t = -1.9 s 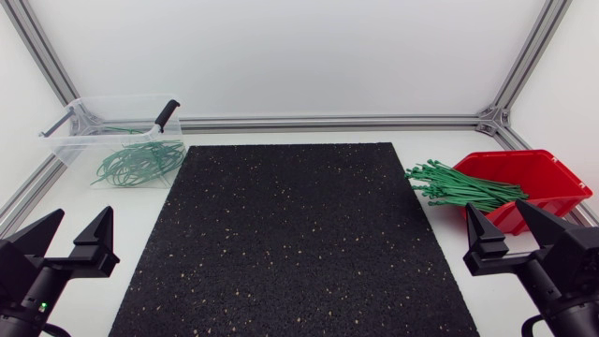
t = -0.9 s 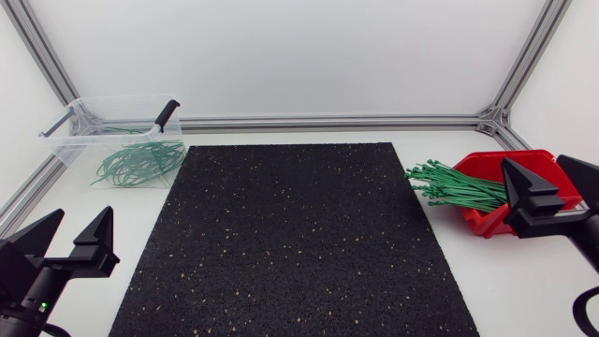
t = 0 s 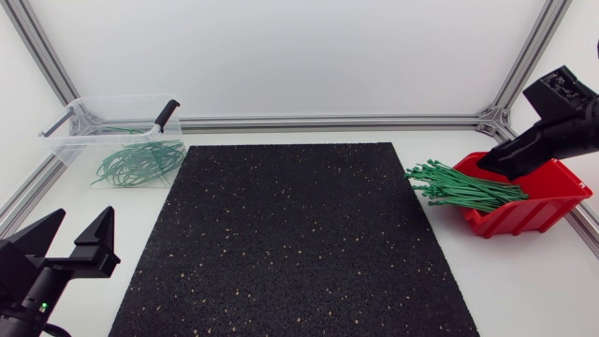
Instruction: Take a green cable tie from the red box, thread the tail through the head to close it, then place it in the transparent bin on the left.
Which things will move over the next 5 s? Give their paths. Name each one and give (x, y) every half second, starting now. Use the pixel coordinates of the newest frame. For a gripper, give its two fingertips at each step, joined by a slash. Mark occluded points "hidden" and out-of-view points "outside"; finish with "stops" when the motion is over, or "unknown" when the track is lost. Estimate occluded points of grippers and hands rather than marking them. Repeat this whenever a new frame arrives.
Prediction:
green cable tie: (475, 197) (475, 197) (475, 197) (475, 197) (475, 198) (475, 201) (475, 204) (476, 207) (478, 208) (481, 209) (486, 210)
robot's right gripper: (472, 165)/(509, 145) (468, 199)/(475, 168) (462, 215)/(459, 198) (453, 218)/(451, 210) (462, 208)/(462, 207) (462, 178)/(462, 178) (462, 213)/(458, 186) (452, 231)/(447, 206) (445, 231)/(440, 208) (448, 241)/(443, 223) (458, 230)/(455, 220)

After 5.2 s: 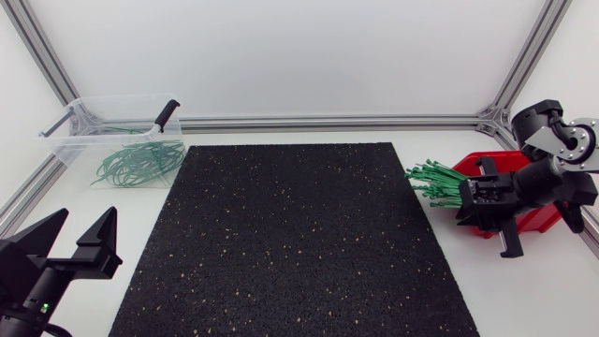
green cable tie: (488, 211) (490, 207) (492, 176) (466, 106) (370, 117) (285, 176) (268, 213) (273, 236) (286, 247) (293, 254) (293, 254)
robot's right gripper: (457, 227)/(456, 221) (459, 220)/(458, 218) (470, 181)/(470, 181) (449, 57)/(449, 57) (353, 46)/(353, 46) (280, 102)/(280, 102) (251, 153)/(251, 153) (301, 177)/(303, 177) (309, 191)/(334, 172) (286, 235)/(291, 192) (298, 257)/(282, 212)

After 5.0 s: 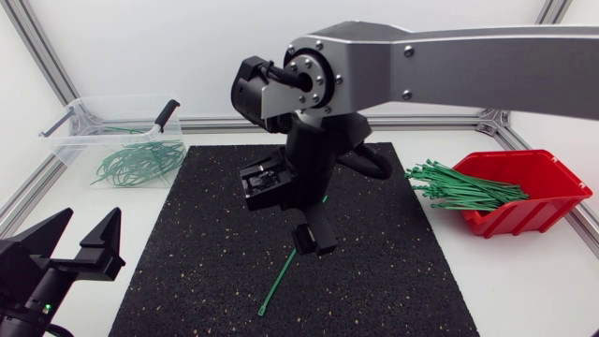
green cable tie: (293, 254) (293, 254) (293, 254) (293, 254) (294, 254) (295, 255) (297, 256) (299, 256) (302, 249) (312, 218) (323, 198)
robot's left gripper: (74, 210)/(125, 210) (74, 210)/(125, 210) (74, 210)/(125, 210) (74, 210)/(125, 210) (74, 210)/(125, 210) (74, 210)/(125, 210) (74, 210)/(125, 210) (74, 210)/(125, 210) (75, 210)/(125, 210) (73, 210)/(124, 210) (99, 199)/(138, 192)
robot's right gripper: (298, 257)/(282, 212) (308, 267)/(274, 228) (290, 285)/(251, 251) (283, 299)/(249, 271) (275, 303)/(252, 286) (272, 305)/(261, 296) (268, 301)/(266, 299) (273, 297)/(267, 292) (276, 295)/(275, 295) (273, 230)/(273, 229) (281, 184)/(281, 183)

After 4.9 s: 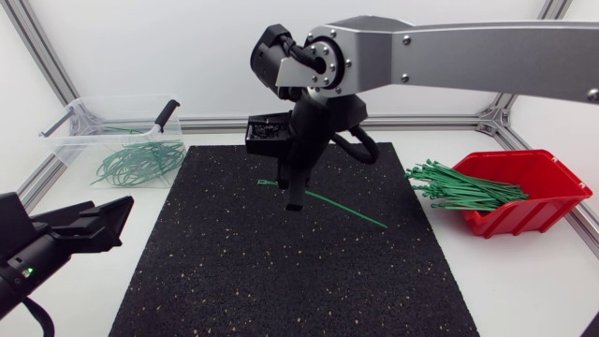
green cable tie: (324, 198) (319, 195) (299, 183) (287, 187) (277, 191) (269, 196) stops
robot's left gripper: (95, 204)/(137, 200) (129, 186)/(155, 167) (169, 155)/(188, 128) (208, 143)/(226, 120) (222, 139)/(235, 125) (226, 134)/(236, 123) (231, 132)/(236, 126) stops
robot's right gripper: (280, 190)/(280, 189) (277, 160)/(277, 159) (264, 137)/(265, 137) (254, 135)/(255, 134) (239, 138)/(240, 138) (229, 143)/(230, 143) (229, 145)/(230, 145) (234, 141)/(235, 141) stops

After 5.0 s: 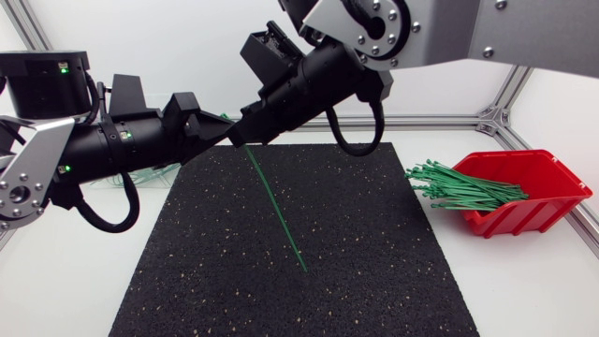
green cable tie: (271, 193) (265, 194) (264, 193) (265, 198) (252, 206) (247, 222) (258, 249) (259, 244) (260, 237) (258, 234) (257, 233)
robot's left gripper: (232, 132)/(237, 127) (233, 132)/(238, 126) (234, 128)/(235, 127) (237, 132)/(237, 132) (228, 141)/(228, 141) (240, 157)/(240, 157) (247, 174)/(247, 174) (249, 172)/(249, 172) (249, 170)/(249, 170) (246, 158)/(253, 159) (246, 161)/(252, 164)
robot's right gripper: (234, 140)/(235, 140) (229, 141)/(230, 141) (229, 142)/(229, 142) (228, 148)/(233, 145) (250, 163)/(270, 147) (288, 188)/(303, 167) (256, 193)/(271, 170) (236, 197)/(247, 181) (238, 193)/(239, 191) (240, 193)/(240, 193) (244, 183)/(244, 183)

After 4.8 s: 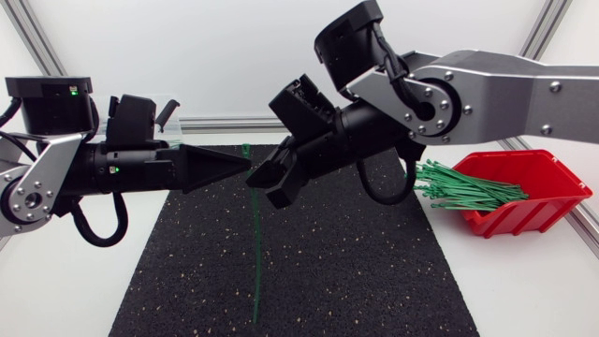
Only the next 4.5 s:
green cable tie: (257, 233) (256, 232) (256, 232) (255, 232) (247, 232) (242, 238) (234, 237) (232, 231) stops
robot's left gripper: (245, 164)/(252, 167) (249, 161)/(252, 163) (250, 163)/(252, 164) (251, 165)/(251, 165) (242, 162)/(242, 162) (243, 156)/(243, 156) (240, 164)/(240, 164) (243, 161)/(243, 161) (240, 161)/(240, 161) (240, 165)/(240, 165)
robot's right gripper: (244, 184)/(244, 184) (243, 184)/(243, 184) (242, 184)/(242, 184) (242, 185)/(242, 185) (258, 194)/(269, 180) (272, 221)/(284, 186) (279, 252)/(278, 210) (251, 249)/(243, 208) (243, 265)/(228, 229) (234, 273)/(215, 241)

